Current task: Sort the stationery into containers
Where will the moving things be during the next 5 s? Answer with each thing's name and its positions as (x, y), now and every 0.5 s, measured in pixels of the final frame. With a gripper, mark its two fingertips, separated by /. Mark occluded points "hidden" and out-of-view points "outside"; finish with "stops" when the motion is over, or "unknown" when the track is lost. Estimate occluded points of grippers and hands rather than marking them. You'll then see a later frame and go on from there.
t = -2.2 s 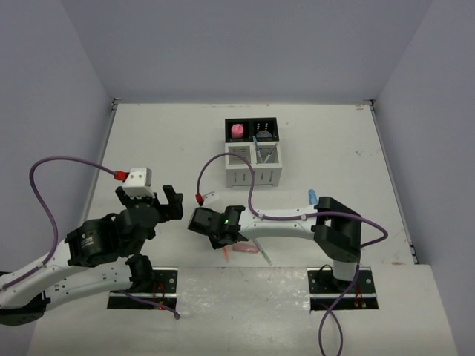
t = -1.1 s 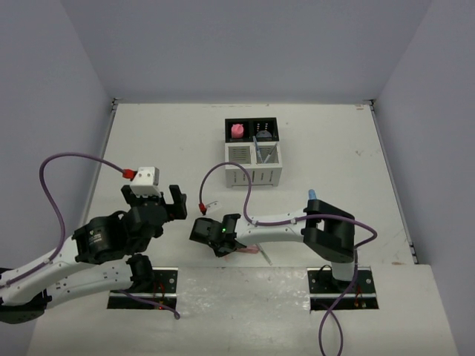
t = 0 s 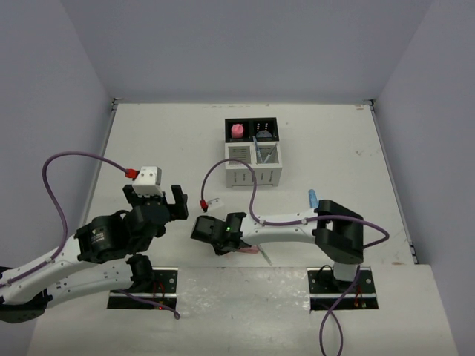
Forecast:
orange pen: hidden (269, 217) (280, 217) (300, 217) (301, 216) (301, 217) (299, 217) (282, 222) (247, 233) (239, 232) (242, 229)
clear pen cap: hidden (225, 241) (225, 241) (225, 241) hidden hidden hidden hidden (231, 190) (233, 194) (235, 195)
robot's left gripper: (155, 195)/(185, 195) (162, 197)/(192, 196) (206, 221)/(229, 216) (223, 233)/(232, 229) (222, 237)/(229, 235) (224, 237)/(229, 235) (222, 238)/(224, 238) (226, 230)/(227, 230) (227, 188)/(228, 189) (232, 193)/(232, 194) (235, 195)/(236, 195)
robot's right gripper: (223, 246)/(224, 246) (248, 232)/(250, 231) (294, 223)/(296, 223) (300, 226)/(301, 226) (300, 226)/(302, 226) (300, 226)/(302, 226) (300, 226)/(302, 226) (282, 231)/(283, 231) (242, 247)/(243, 246) (243, 242)/(243, 241) (244, 241)/(244, 239)

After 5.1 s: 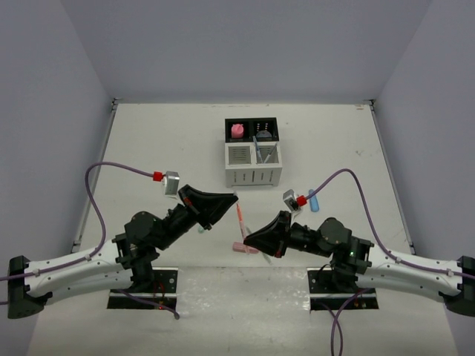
orange pen: (243, 228) (243, 225) (243, 218) (241, 216) (240, 216) (237, 217) (235, 217) (233, 214) (230, 207) (227, 200) (227, 197)
robot's left gripper: (236, 195)/(236, 195) (237, 196)/(237, 197) (240, 197)/(241, 197) (245, 200)/(245, 200) (245, 203)/(245, 203) (237, 187)/(247, 197) (234, 183)/(239, 187) (238, 186)/(238, 187) (233, 172)/(234, 173) (232, 171)/(233, 171) (222, 167)/(236, 177)
robot's right gripper: (244, 240)/(244, 239) (245, 238)/(245, 237) (245, 232)/(245, 231) (242, 227)/(243, 225) (227, 224)/(228, 222) (226, 223)/(227, 222) (222, 228)/(223, 227) (223, 224)/(224, 223) (221, 203)/(222, 202) (220, 200)/(221, 198) (211, 203)/(212, 202)

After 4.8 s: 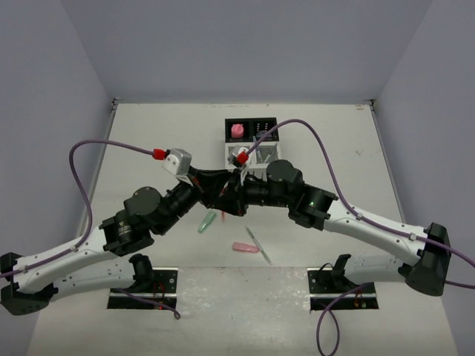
orange pen: (225, 196) (233, 202) (247, 222) (253, 207) (270, 152) hidden hidden hidden (270, 156) stops
clear pen cap: hidden hidden (249, 209) (257, 193) (278, 133) hidden hidden hidden (277, 145) stops
thin grey-green pen: (258, 245) (258, 245) (258, 245) (258, 245) (258, 245) (258, 245) (258, 245) (258, 245) (258, 245) (255, 245) (263, 207)
robot's left gripper: (230, 173)/(231, 173) (196, 147)/(221, 157) (165, 179)/(196, 181) (159, 192)/(190, 195) (155, 192)/(186, 194) (161, 192)/(191, 195) (161, 192)/(192, 196) (157, 192)/(188, 193) stops
robot's right gripper: (210, 202)/(211, 201) (218, 206)/(218, 204) (231, 230)/(231, 228) (231, 222)/(231, 220) (270, 138)/(271, 138) (262, 135)/(267, 135) (259, 145)/(278, 144) (245, 207)/(257, 202) (254, 239)/(260, 236) (251, 240)/(255, 237) (249, 232)/(250, 231)

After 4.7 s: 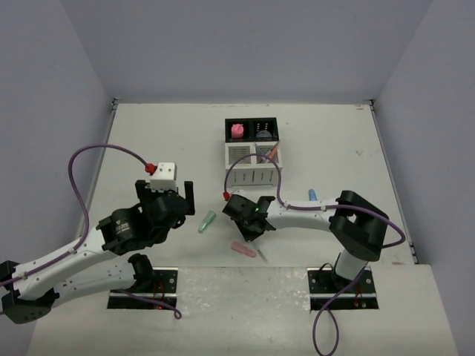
thin grey-green pen: (255, 245) (268, 182) (273, 142) hidden hidden (264, 154) stops
short blue highlighter: (313, 200) (313, 200) (313, 200) hidden hidden (313, 200) (313, 200) (313, 200) (313, 200) (306, 202) (301, 204)
robot's right gripper: (250, 237)/(251, 236) (251, 203)/(252, 203) (283, 120)/(285, 120) (271, 133)/(272, 133) (268, 141)/(284, 140) (303, 185)/(320, 188) (306, 206)/(322, 208) (305, 192)/(319, 195) (305, 193)/(318, 195) (302, 195)/(310, 196) (298, 199)/(308, 201)

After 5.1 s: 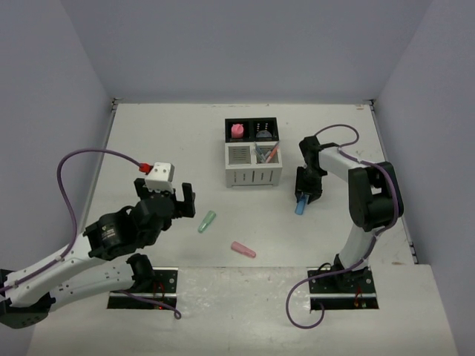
short blue highlighter: (301, 204) (301, 205) (276, 173) (248, 152) (239, 153) hidden hidden hidden hidden hidden hidden
robot's left gripper: (163, 190)/(193, 193) (161, 189)/(190, 192) (159, 189)/(188, 191) (156, 189)/(186, 190) (156, 189)/(186, 190) (156, 189)/(186, 190) (147, 191)/(177, 189) stops
robot's right gripper: (298, 201)/(308, 203) (299, 203)/(305, 204) (289, 170)/(295, 170) (243, 139)/(248, 138) (232, 148)/(241, 145) (229, 161)/(243, 155) (235, 239)/(244, 228) (238, 258)/(244, 248) (237, 234)/(241, 229) (232, 146)/(238, 143) (232, 148)/(242, 143)

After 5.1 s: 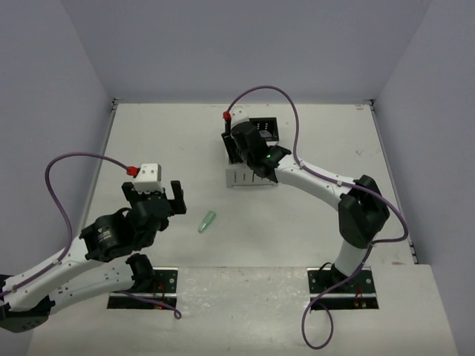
short green highlighter: (207, 221) (207, 221) (207, 221) (209, 218) (217, 206) hidden hidden hidden hidden (234, 161) (234, 161)
robot's left gripper: (150, 191)/(181, 190) (173, 197)/(202, 199) (199, 211)/(221, 217) (208, 216)/(213, 217) (212, 203)/(217, 204) (226, 147)/(232, 147) (231, 127)/(236, 126) (232, 142)/(237, 141) (221, 145)/(245, 143) (173, 164)/(201, 158) (142, 177)/(167, 167)
robot's right gripper: (231, 149)/(242, 145) (250, 152)/(265, 147) (275, 185)/(291, 179) (274, 189)/(289, 183) (276, 190)/(290, 183) (284, 186)/(304, 180) (284, 185)/(305, 180) (283, 185)/(304, 180) (282, 186)/(303, 180) (290, 182)/(317, 179) (336, 178)/(366, 183)

